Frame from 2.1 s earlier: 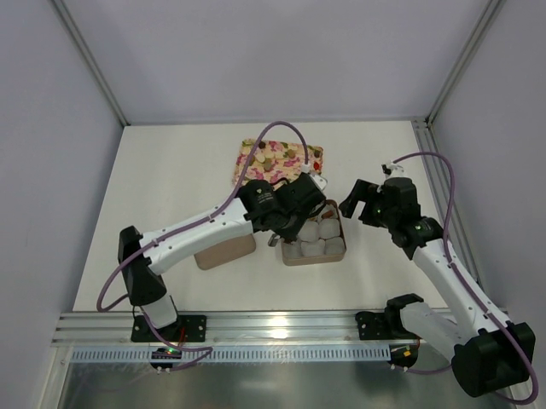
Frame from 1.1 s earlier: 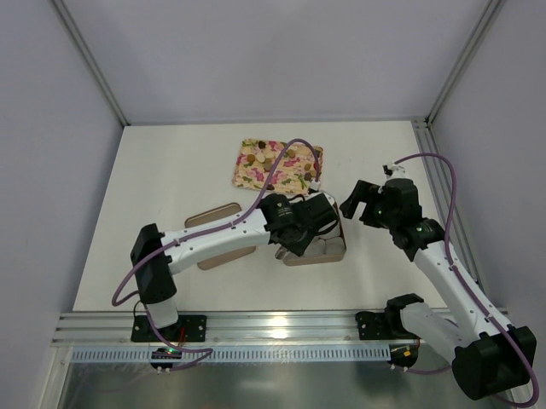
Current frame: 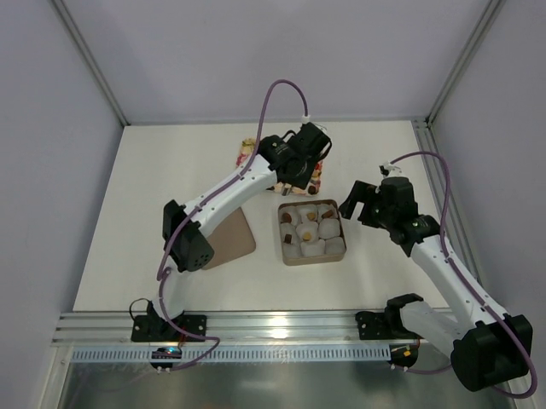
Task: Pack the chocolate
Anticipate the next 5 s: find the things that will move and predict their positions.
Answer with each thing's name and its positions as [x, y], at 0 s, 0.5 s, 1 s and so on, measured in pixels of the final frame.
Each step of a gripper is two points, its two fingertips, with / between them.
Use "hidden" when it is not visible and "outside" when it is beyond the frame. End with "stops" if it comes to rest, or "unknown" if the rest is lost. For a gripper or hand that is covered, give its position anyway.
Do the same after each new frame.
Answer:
metal tongs: [300, 177] [302, 177] [301, 182] [300, 186] [299, 187] [299, 187] [298, 185] [298, 183] [298, 180] [296, 177] [298, 196]
robot's left gripper: [289, 178]/[300, 183] [292, 181]/[302, 186] [292, 184]/[301, 189] [290, 188]/[299, 192] [289, 191]/[298, 195] [289, 189]/[298, 193] [286, 188]/[295, 192] [287, 187]/[295, 191] [288, 184]/[294, 187] [286, 181]/[293, 184] [292, 195]/[298, 198]

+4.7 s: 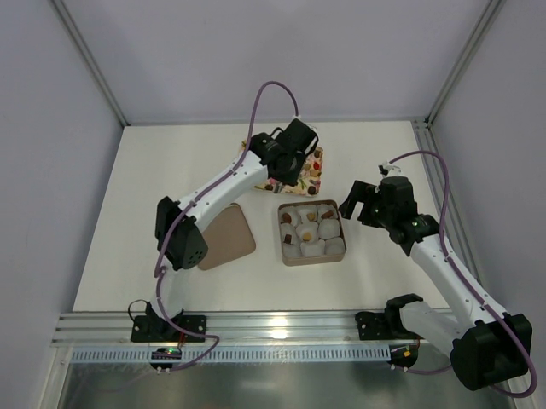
metal tongs: [293, 176] [301, 207] [308, 234] [311, 237] [314, 237] [308, 222] [292, 194] [278, 179] [267, 169] stops
robot's left gripper: [285, 179]/[292, 182] [296, 210]/[302, 214] [301, 236]/[307, 240] [304, 238]/[311, 243] [305, 239]/[314, 246] [308, 230]/[319, 237] [277, 193]/[291, 198] [254, 172]/[268, 175] [255, 173]/[267, 176] [258, 175]/[268, 177] [259, 176]/[267, 177]

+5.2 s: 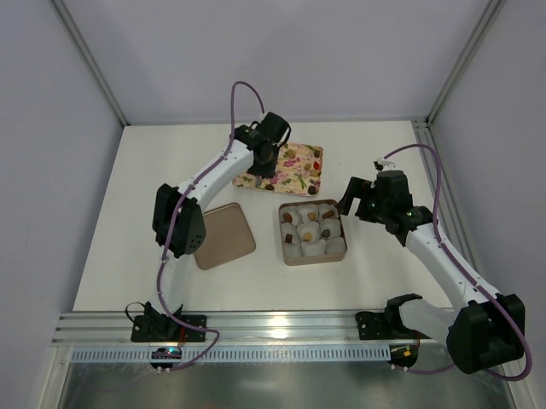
metal tongs: [264, 167] [263, 167] [262, 166] [261, 169] [279, 192] [299, 223] [311, 246] [315, 250] [316, 252] [317, 253] [318, 243]
light brown oval chocolate: hidden hidden hidden hidden [299, 187] [317, 214] [331, 239] [334, 244] stops
robot's left gripper: [259, 176]/[267, 177] [260, 176]/[267, 178] [258, 176]/[265, 177] [259, 180]/[267, 182] [271, 195]/[279, 197] [293, 228]/[300, 232] [305, 251]/[313, 254] [307, 253]/[314, 257] [307, 254]/[316, 259] [308, 254]/[317, 259] [309, 247]/[319, 253]

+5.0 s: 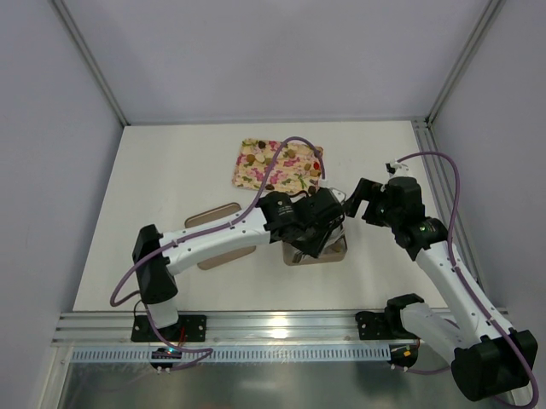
metal tongs: [318, 245] [303, 196] [292, 163] [294, 162] [296, 168] [296, 169] [296, 170] [295, 169] [291, 172] [287, 196] [288, 230]
golden brown chocolate: [307, 167] hidden [307, 167] [307, 167] [307, 167] [307, 167] [307, 167] [307, 167] hidden [306, 191] [311, 222]
robot's left gripper: [309, 247]/[319, 253] [292, 199]/[303, 203] [282, 166]/[293, 169] [287, 166]/[297, 171] [287, 173]/[297, 177] [288, 174]/[297, 178] [290, 176]/[297, 180] [288, 176]/[293, 179] [285, 169]/[290, 171] [279, 196]/[285, 199] [281, 236]/[286, 241]

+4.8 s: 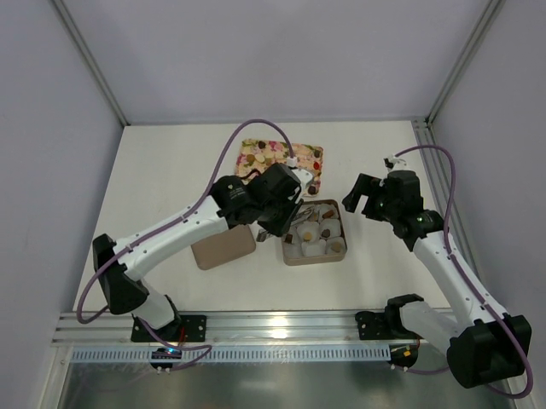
metal tongs: [286, 223] [293, 247] [294, 250] [294, 252] [294, 252] [294, 248] [289, 235] [241, 190] [197, 160] [182, 159] [178, 162]
golden brown chocolate: [309, 213] [317, 243] [317, 248] [316, 252] stops
robot's left gripper: [281, 226]/[287, 230] [284, 250]/[289, 254] [286, 255]/[291, 260] [285, 253]/[292, 261] [284, 253]/[292, 260] [284, 249]/[292, 257] [282, 238]/[290, 245] [237, 195]/[247, 197] [195, 171]/[204, 168] [182, 167]/[192, 163] [174, 176]/[189, 170]

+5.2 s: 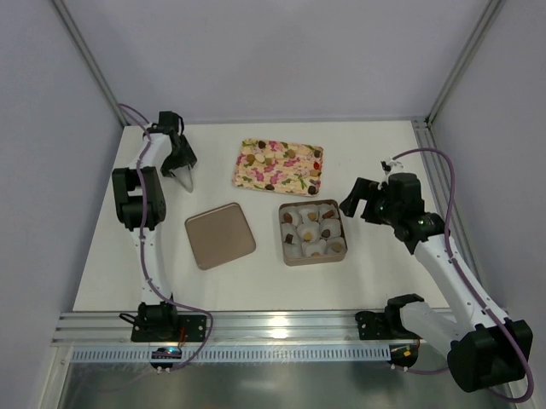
robot's left gripper: [173, 177]/[191, 168] [167, 172]/[187, 161] [181, 232]/[196, 224] [191, 243]/[200, 239] [194, 240]/[194, 240] [193, 230]/[193, 230] [189, 233]/[197, 229] [184, 230]/[194, 225] [183, 230]/[196, 223] [189, 238]/[203, 230] [196, 241]/[212, 231]
robot's right gripper: [342, 205]/[368, 211] [341, 208]/[368, 213] [312, 212]/[338, 212] [291, 205]/[316, 202] [265, 202]/[288, 198] [248, 204]/[271, 198] [247, 217]/[264, 212] [248, 221]/[257, 219] [251, 221]/[252, 221] [259, 215]/[259, 215] [254, 215]/[254, 215]

